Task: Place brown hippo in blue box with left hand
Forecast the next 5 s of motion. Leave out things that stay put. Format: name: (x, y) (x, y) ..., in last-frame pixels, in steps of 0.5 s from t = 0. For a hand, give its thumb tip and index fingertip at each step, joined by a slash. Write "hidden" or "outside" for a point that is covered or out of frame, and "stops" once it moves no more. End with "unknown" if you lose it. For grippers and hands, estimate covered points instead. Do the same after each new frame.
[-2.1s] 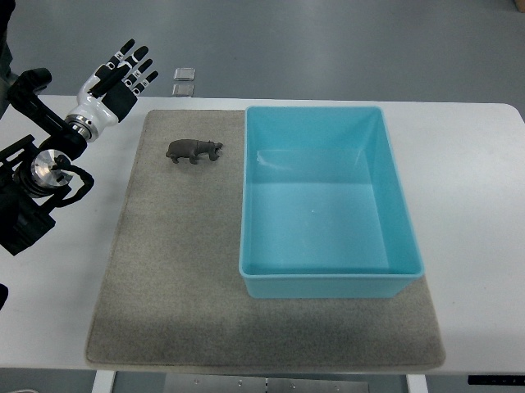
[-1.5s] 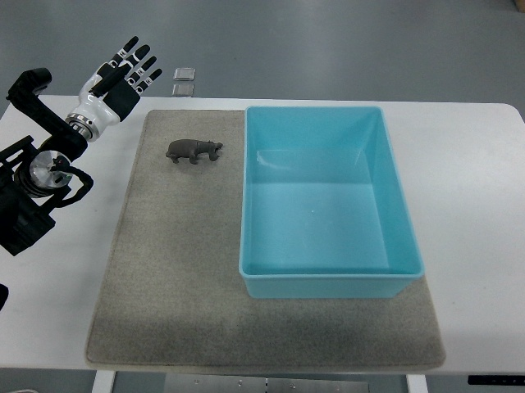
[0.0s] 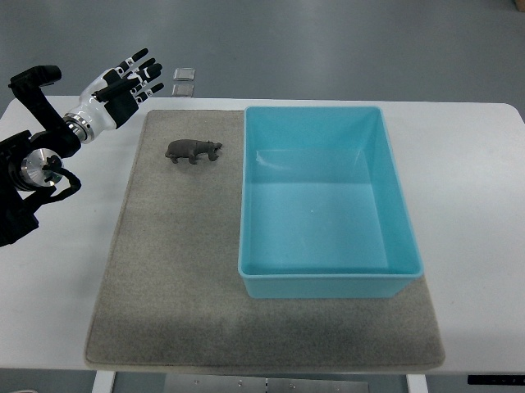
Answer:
brown toy hippo: (194, 151) (194, 151) (194, 151) (194, 151) (194, 151) (194, 151) (194, 151) (194, 151) (195, 150) (199, 146) (199, 138)
black and white robot hand: (161, 66)/(147, 50) (158, 73)/(146, 47) (174, 101)/(166, 63) (179, 124)/(181, 74) (175, 144)/(188, 87) (174, 152)/(192, 96) (182, 161)/(199, 106) (187, 163)/(203, 116) (190, 158)/(204, 124) (194, 154)/(205, 133) (194, 145)/(204, 128)

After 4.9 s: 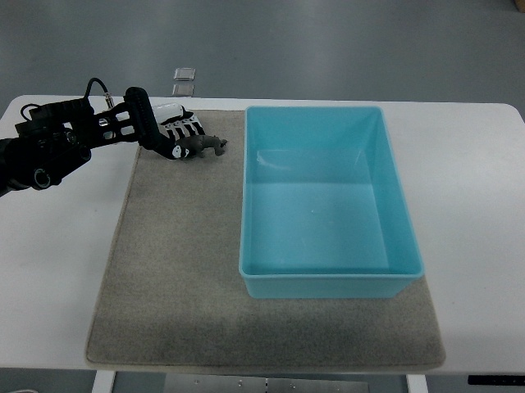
brown toy hippo: (199, 146) (200, 110) (210, 87) (256, 112) (301, 137) (327, 168) (326, 207) (331, 218) stops
black and white robot hand: (194, 152)/(204, 136) (193, 117)/(204, 99) (202, 94)/(213, 76) (245, 119)/(260, 101) (289, 143)/(307, 126) (315, 173)/(335, 158) (318, 210)/(336, 198) (320, 220)/(340, 209) (314, 222)/(359, 179) (302, 157)/(339, 93) (261, 74)/(265, 11)

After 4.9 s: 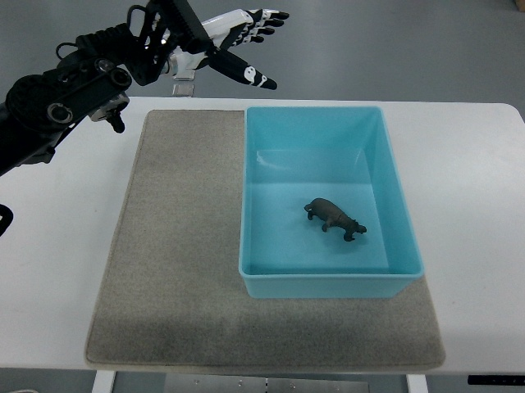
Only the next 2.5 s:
black and white robot hand: (276, 86)/(288, 15) (216, 36)/(197, 0) (170, 25)/(142, 0) (169, 35)/(143, 16) (168, 45)/(145, 32) (167, 55)/(147, 48)

